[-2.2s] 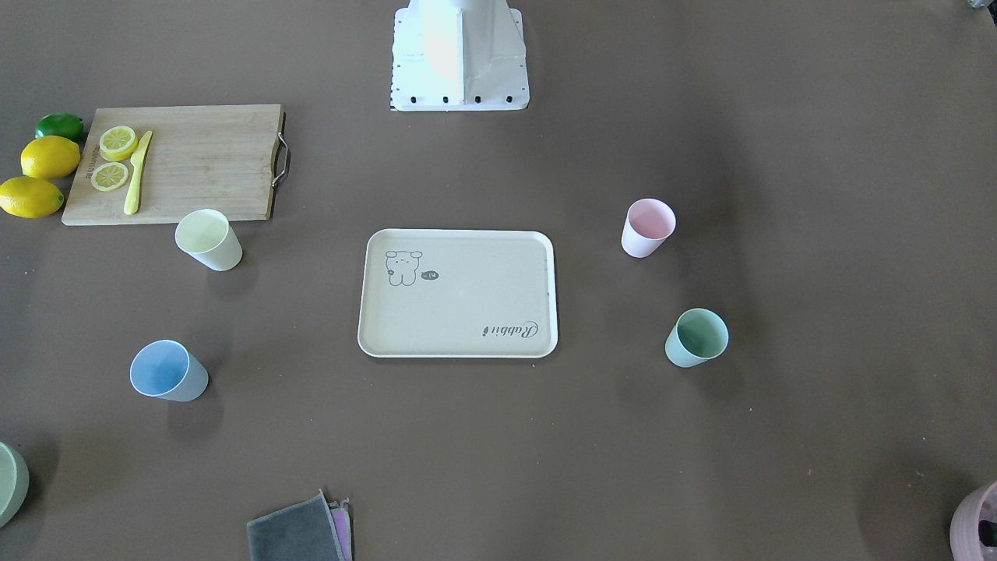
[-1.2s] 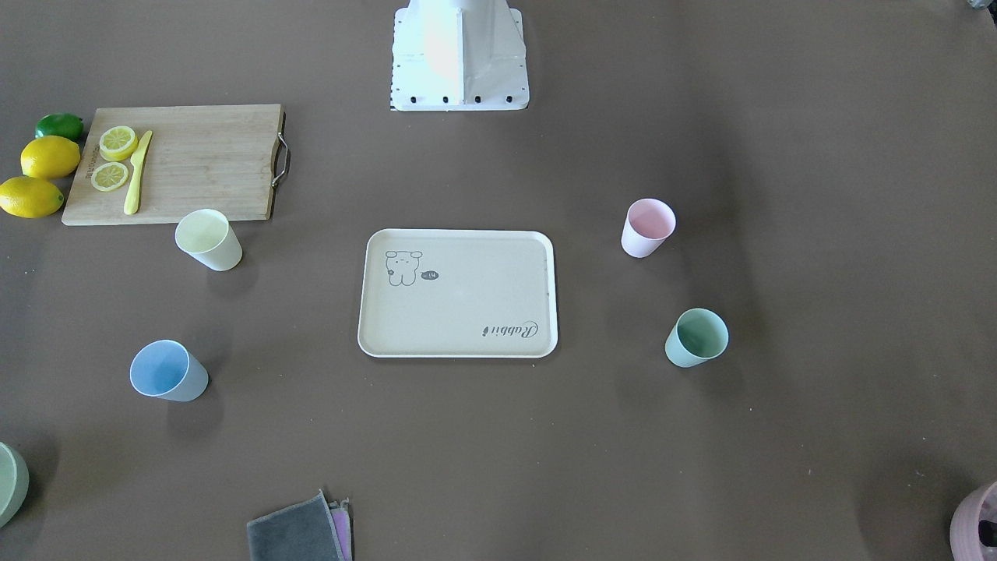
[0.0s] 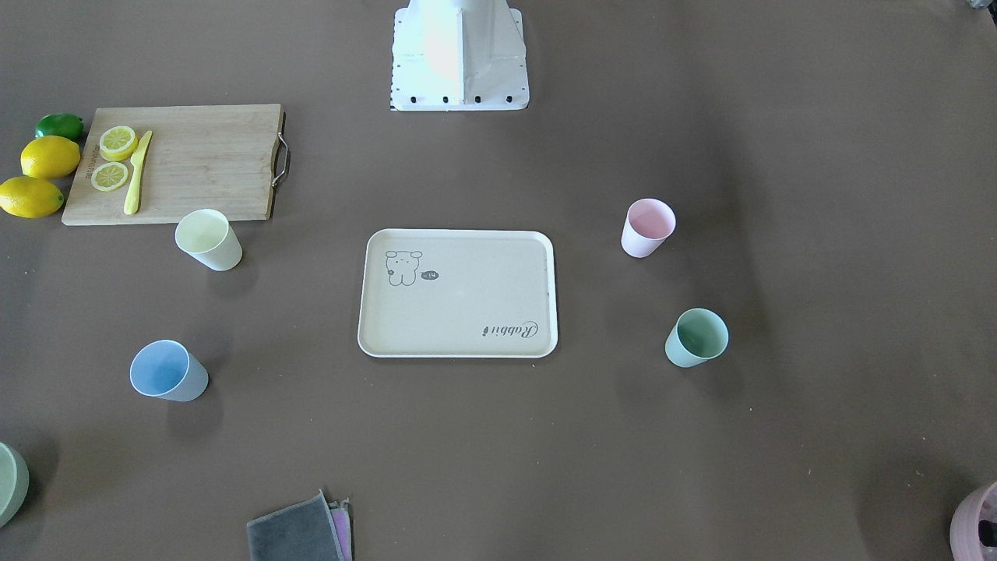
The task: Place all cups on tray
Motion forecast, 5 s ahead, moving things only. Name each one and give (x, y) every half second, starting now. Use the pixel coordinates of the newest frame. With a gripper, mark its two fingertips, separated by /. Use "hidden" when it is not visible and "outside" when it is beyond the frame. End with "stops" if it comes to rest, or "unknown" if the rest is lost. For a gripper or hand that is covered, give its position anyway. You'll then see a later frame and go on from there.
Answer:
robot's left gripper: outside outside outside outside outside (965, 250)/(910, 238) (865, 271)/(812, 256) (746, 254)/(695, 243) (692, 240)/(644, 231) (691, 236)/(649, 229) (678, 230)/(643, 223)

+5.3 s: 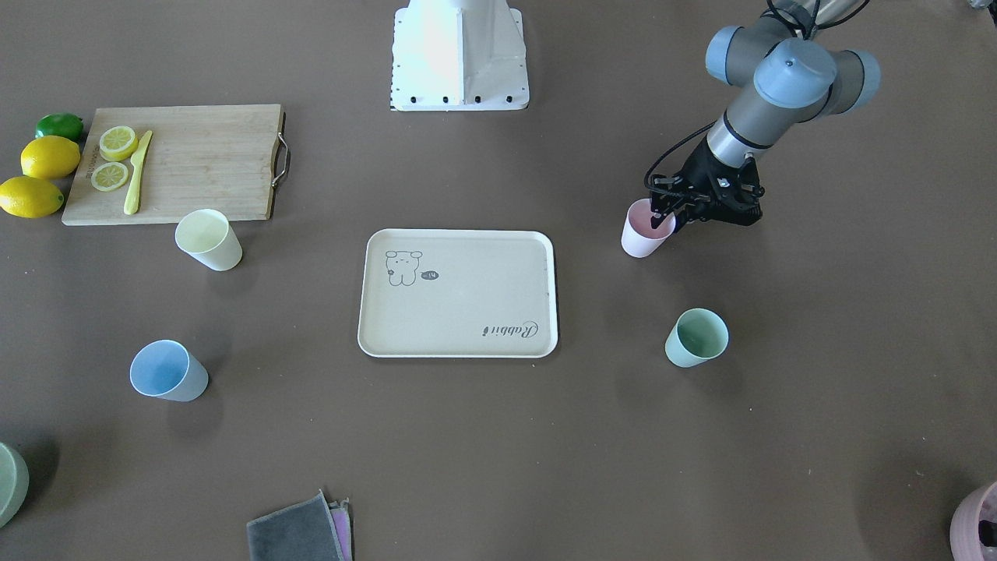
pink cup: (648, 228) (605, 234) (562, 240) (526, 246) (508, 252) stops
robot's left gripper: (661, 227)/(651, 225) (641, 221)/(639, 221) (570, 224)/(568, 224) (548, 257)/(546, 257) (529, 253)/(527, 253) (525, 249)/(522, 249) (560, 250)/(512, 247) (581, 258)/(524, 255) (587, 261)/(529, 258) (588, 261)/(530, 258) (598, 261)/(539, 259)
robot's right gripper: outside outside (84, 273)/(11, 285) (155, 250)/(86, 259) (168, 246)/(101, 255) (179, 243)/(113, 252) (195, 239)/(130, 247) (204, 235)/(141, 241) (207, 238)/(146, 243) (203, 254)/(176, 257) (195, 254)/(192, 255)

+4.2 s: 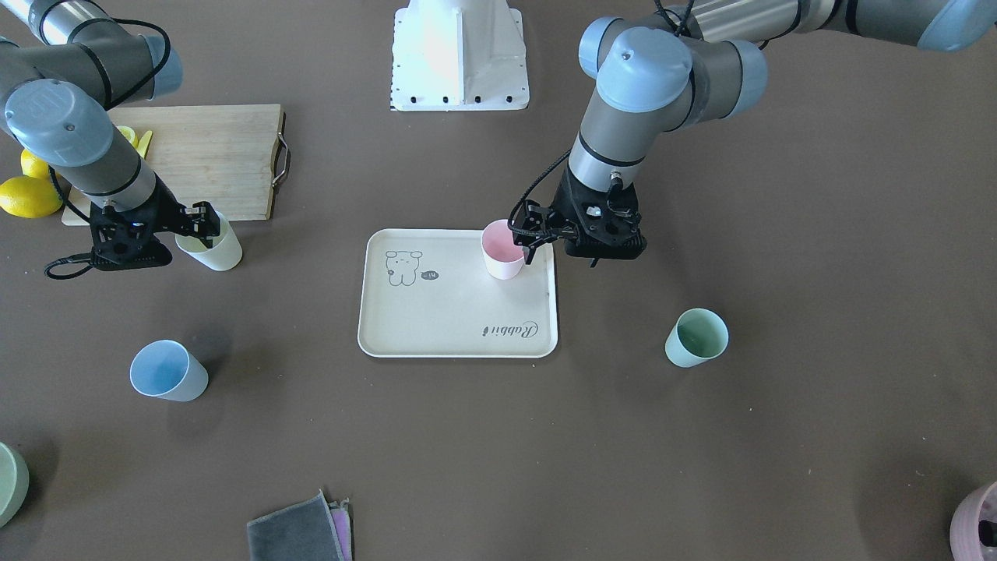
pale yellow cup: (209, 240) (212, 241) (216, 243) (260, 252) (306, 257) (344, 255) (382, 254) (390, 253) stops
robot's left gripper: (587, 261)/(529, 258) (592, 263)/(533, 260) (610, 258)/(551, 256) (729, 284)/(665, 275) (808, 332)/(741, 322) (806, 362)/(743, 352) (802, 362)/(739, 352) (785, 354)/(723, 344) (761, 343)/(705, 334) (735, 337)/(703, 332) (710, 335)/(709, 334)
robot's right gripper: (208, 244)/(154, 249) (195, 256)/(190, 257) (198, 254)/(196, 255) (250, 265)/(248, 266) (327, 267)/(325, 268) (362, 258)/(360, 259) (374, 261)/(371, 262) (394, 249)/(356, 255) (384, 247)/(326, 255) (349, 262)/(287, 269) (266, 287)/(198, 292)

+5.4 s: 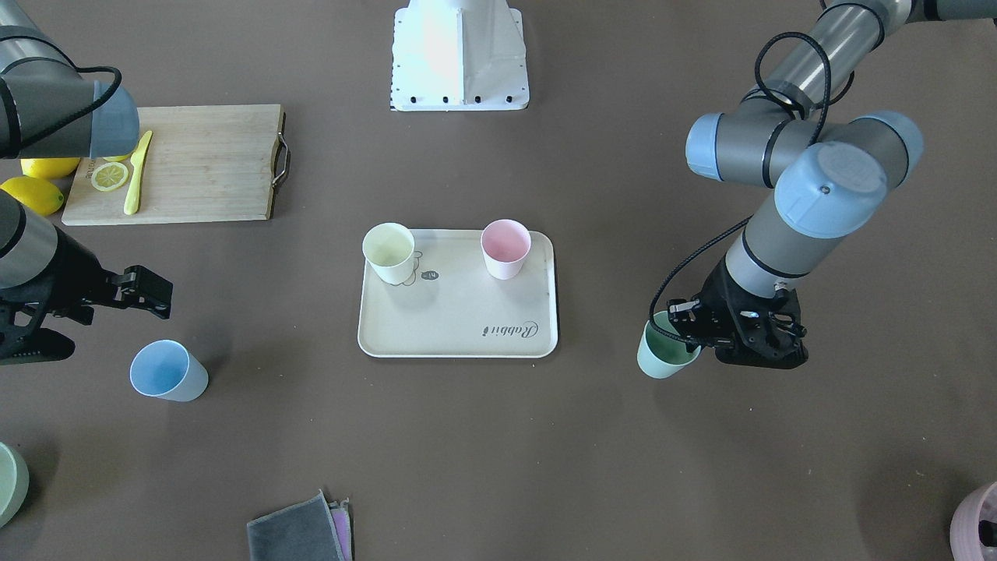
green cup: (668, 344) (630, 340) (608, 336) (592, 330) (568, 316) (533, 300) (518, 294) stops
blue cup: (168, 371) (168, 371) (168, 371) (168, 371) (168, 371) (168, 371) (172, 369) (178, 367) (227, 356) (297, 342) (370, 318)
robot's left gripper: (692, 342)/(691, 342) (636, 333)/(635, 333) (623, 330)/(621, 330) (622, 328)/(620, 328) (591, 315)/(589, 315) (551, 297)/(550, 297) (539, 294)/(537, 294) (566, 304)/(519, 301) (647, 330)/(585, 322) (777, 345)/(712, 329) (825, 344)/(760, 327)
robot's right gripper: (166, 312)/(92, 319) (128, 344)/(56, 352) (138, 360)/(67, 366) (163, 366)/(96, 371) (171, 363)/(110, 369) (170, 364)/(113, 369) (164, 366)/(130, 370) (155, 371)/(152, 371) (196, 364)/(193, 364) (305, 336)/(303, 336) (370, 308)/(368, 308)

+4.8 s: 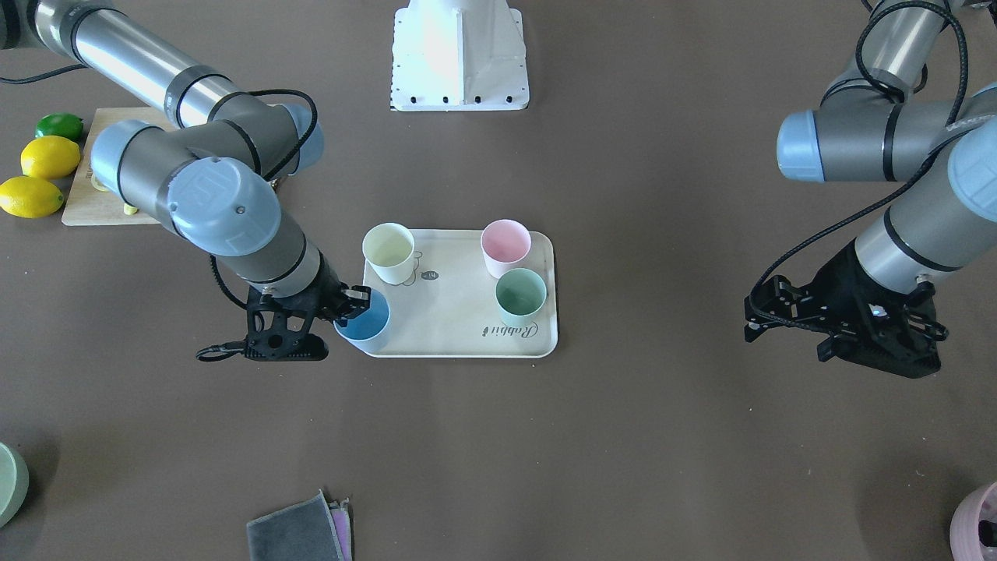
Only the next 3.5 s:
blue cup: (363, 319) (378, 316) (394, 312) stops
robot's left gripper: (814, 345)/(748, 328) (833, 344)/(767, 327) (851, 343)/(785, 327) (990, 340)/(914, 315) outside outside outside outside
robot's right gripper: (346, 319)/(344, 319) (383, 305)/(381, 305) (387, 307)/(345, 309) (263, 309)/(192, 313) (38, 305)/outside outside outside outside

